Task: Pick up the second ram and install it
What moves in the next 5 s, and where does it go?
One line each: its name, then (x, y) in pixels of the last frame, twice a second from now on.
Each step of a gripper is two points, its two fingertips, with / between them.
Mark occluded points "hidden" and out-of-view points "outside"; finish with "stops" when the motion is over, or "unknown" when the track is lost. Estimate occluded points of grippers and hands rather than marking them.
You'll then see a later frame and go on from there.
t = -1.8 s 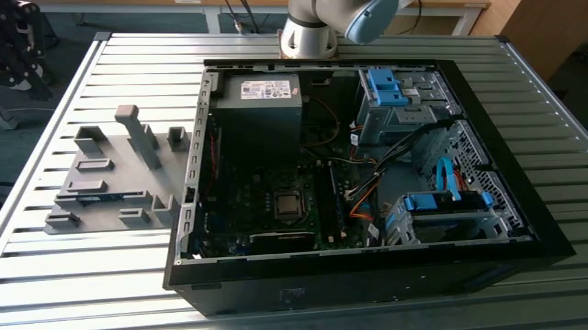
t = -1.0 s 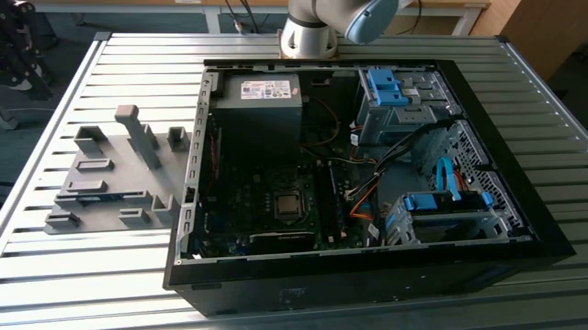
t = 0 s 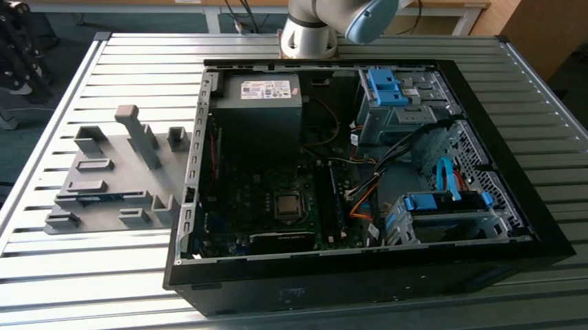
gripper: (46, 101)/(45, 102) (51, 100)/(45, 111) (55, 104)/(48, 119) (58, 110)/(51, 124) (60, 113)/(53, 128) (62, 118)/(56, 132) (66, 122)/(59, 137) (68, 127)/(62, 141) (69, 131)/(62, 146) (69, 136)/(63, 151) (70, 139)/(64, 154)

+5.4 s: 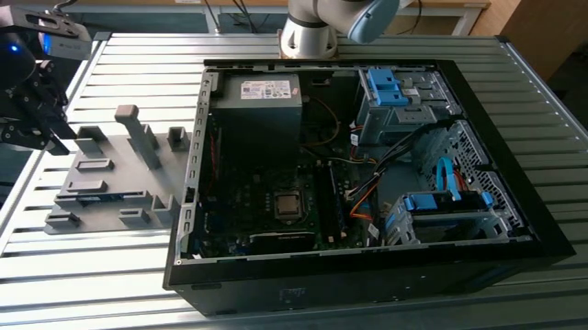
gripper: (71, 140)/(64, 154) (71, 140)/(64, 154) (71, 141)/(65, 155) (73, 144)/(67, 159) (75, 151)/(68, 166) (77, 155)/(71, 170) (79, 158)/(73, 172) (79, 158)/(73, 173) (80, 159)/(74, 174) stops

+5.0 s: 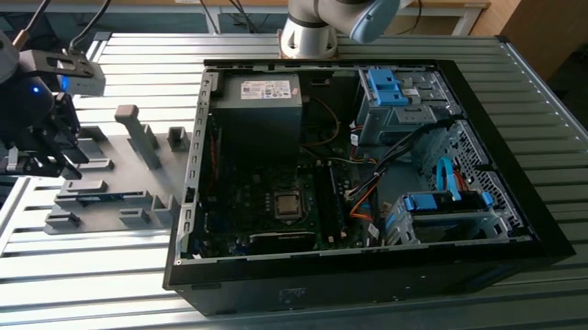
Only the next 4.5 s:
gripper: (82, 163)/(76, 177) (84, 169)/(78, 184) (86, 173)/(81, 188) (87, 175)/(82, 189) (88, 175)/(82, 189) (91, 178)/(85, 192) (93, 181)/(88, 195) (95, 184)/(90, 198) stops

